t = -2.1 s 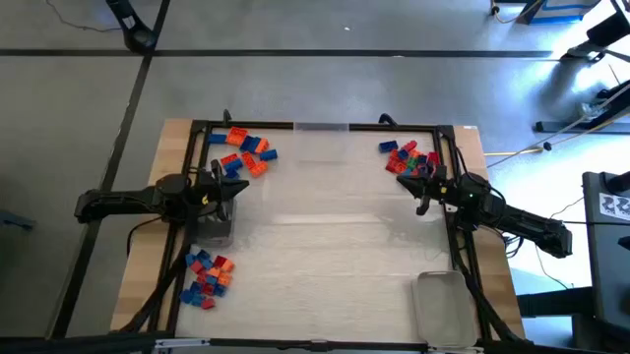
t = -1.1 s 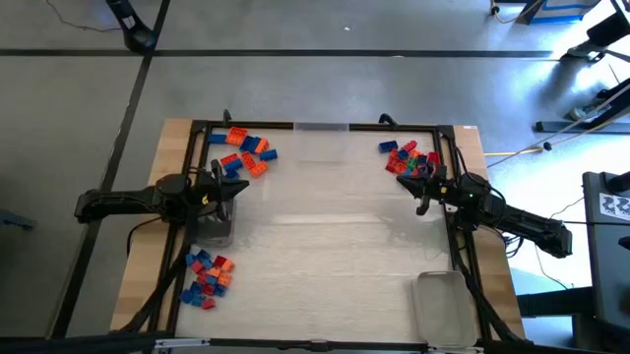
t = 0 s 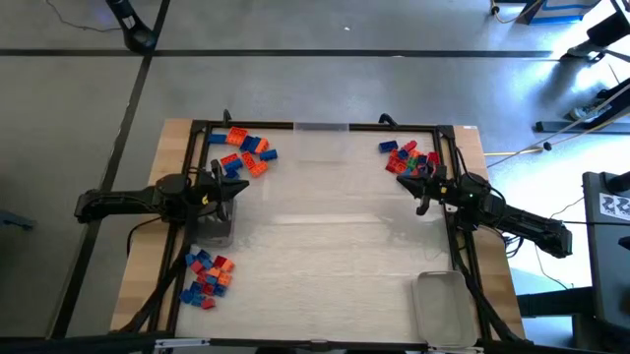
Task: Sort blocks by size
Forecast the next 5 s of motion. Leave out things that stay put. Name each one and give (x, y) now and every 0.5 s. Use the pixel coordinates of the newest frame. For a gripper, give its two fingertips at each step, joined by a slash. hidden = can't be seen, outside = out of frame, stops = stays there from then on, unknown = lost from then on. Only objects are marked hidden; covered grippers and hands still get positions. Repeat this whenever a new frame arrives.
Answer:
small blue block: (403, 154) (403, 154) (403, 154) (403, 154) (403, 154) (403, 154) hidden hidden hidden hidden (385, 142)
robot's left gripper: (249, 183)/(249, 184) (249, 183)/(249, 184) (247, 179)/(247, 180) (244, 176)/(244, 176) (240, 172)/(240, 172) (239, 170)/(239, 171) (240, 170)/(240, 171) (241, 171)/(241, 171) (249, 169)/(249, 169) (260, 170)/(260, 170) (261, 168)/(261, 168)
robot's right gripper: (396, 179)/(396, 178) (396, 179)/(396, 178) (397, 178)/(397, 177) (402, 169)/(402, 169) (403, 150)/(404, 149) (400, 136)/(401, 136) (403, 149)/(408, 145) (399, 157)/(410, 148) (399, 157)/(407, 152) (400, 154)/(405, 150) (383, 143)/(387, 138)

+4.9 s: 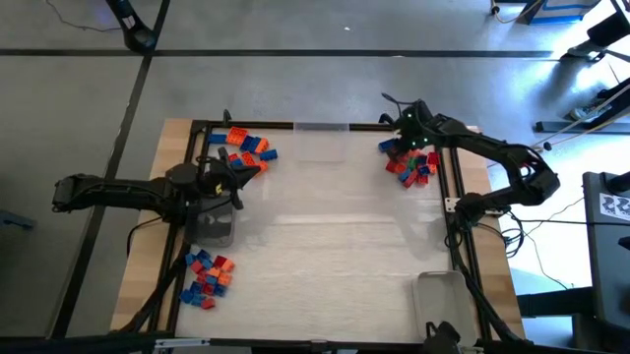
small blue block: (393, 145) (358, 133) (338, 135) (336, 147) stops
robot's right gripper: (391, 146)/(396, 141) (352, 134)/(356, 128) (336, 137)/(340, 131) (342, 142)/(349, 131) (397, 137)/(409, 128) (410, 157)/(422, 151) (416, 168)/(428, 162) (420, 173)/(432, 169) (421, 174)/(429, 170) (419, 167)/(428, 163) (402, 156)/(405, 155)

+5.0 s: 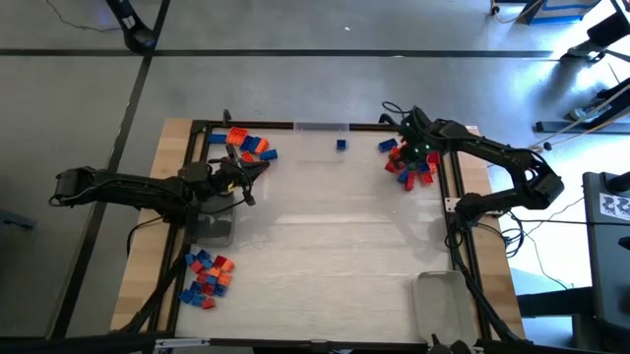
small blue block: (423, 167) hidden hidden hidden hidden hidden (381, 141) (345, 131) (333, 137) (327, 150) (324, 155)
robot's left gripper: (270, 164)/(270, 164) (270, 164)/(270, 164) (270, 164)/(270, 164) (270, 164)/(270, 164) (270, 164)/(270, 164) (270, 164)/(270, 164) (270, 164)/(270, 164) (272, 159)/(272, 159) (275, 161)/(276, 161) (273, 157)/(277, 166) (272, 179)/(275, 193)
robot's right gripper: (402, 156)/(405, 155) (418, 164)/(427, 159) (418, 170)/(430, 164) (417, 169)/(427, 165) (419, 172)/(427, 168) (417, 165)/(424, 161) (370, 140)/(376, 136) (336, 130)/(340, 125) (330, 133)/(336, 126) (329, 134)/(337, 121) (332, 150)/(338, 134)

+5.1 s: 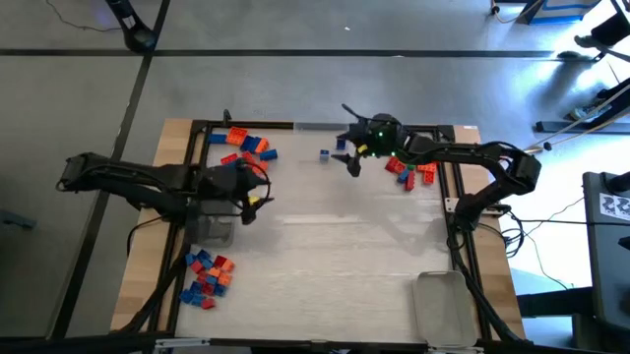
small orange block: (227, 265) hidden hidden hidden (227, 265) (227, 265) hidden hidden hidden (262, 230) (288, 171)
robot's left gripper: (271, 185)/(273, 200) (251, 238)/(251, 251) (246, 250)/(247, 263) (236, 278)/(243, 290) (227, 267)/(235, 278) (226, 263)/(234, 273) (225, 261)/(233, 271) (229, 267)/(230, 271) (235, 267)/(236, 271) (260, 226)/(261, 230) (286, 169)/(288, 173)
robot's right gripper: (331, 157)/(336, 140) (328, 167)/(332, 149) (329, 169)/(333, 150) (330, 170)/(334, 152) (333, 171)/(336, 154) (333, 171)/(336, 153) (333, 171)/(336, 153) (333, 171)/(336, 153) (335, 172)/(338, 154) (346, 166)/(350, 147) (349, 166)/(354, 148)

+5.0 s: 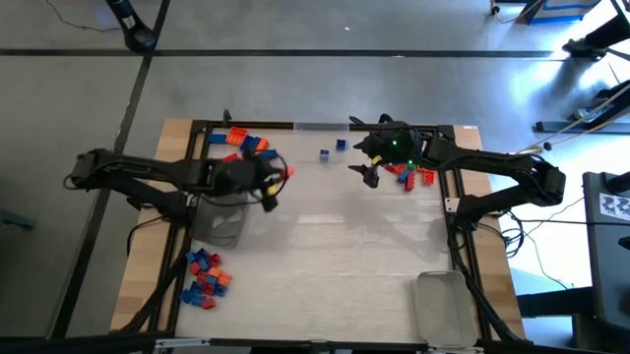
small orange block: (288, 171) (308, 145) (312, 141) (309, 144) (305, 147) stops
robot's left gripper: (286, 169)/(288, 173) (306, 145)/(308, 149) (311, 141)/(312, 145) (307, 137)/(312, 147) (290, 143)/(295, 155) (286, 157)/(290, 168) (288, 161)/(292, 173) (288, 161)/(292, 173) (291, 157)/(295, 169) (293, 151)/(297, 164) (293, 151)/(297, 163)
robot's right gripper: (349, 166)/(354, 148) (349, 165)/(355, 147) (349, 165)/(355, 146) (349, 163)/(354, 144) (373, 164)/(383, 147) (391, 162)/(405, 151) (392, 175)/(404, 164) (394, 175)/(402, 166) (400, 171)/(404, 165) (359, 149)/(363, 143) (333, 134)/(336, 127)

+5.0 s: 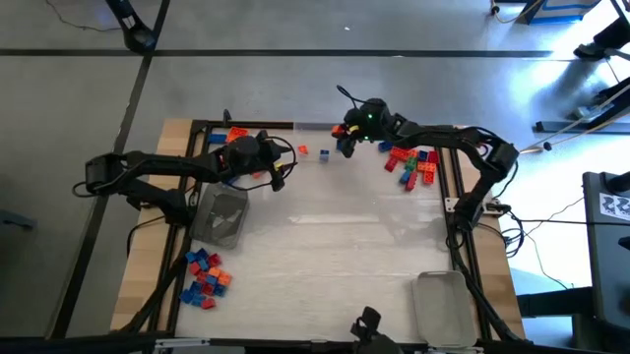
small orange block: (337, 129) (333, 134) (329, 139) (326, 145) stops
robot's right gripper: (333, 134)/(336, 127) (329, 138)/(335, 129) (362, 141)/(371, 128) (402, 151)/(412, 143) (407, 156)/(413, 152) (412, 165)/(419, 161) (414, 166)/(422, 162) (418, 156)/(427, 151) (412, 156)/(428, 150) stops

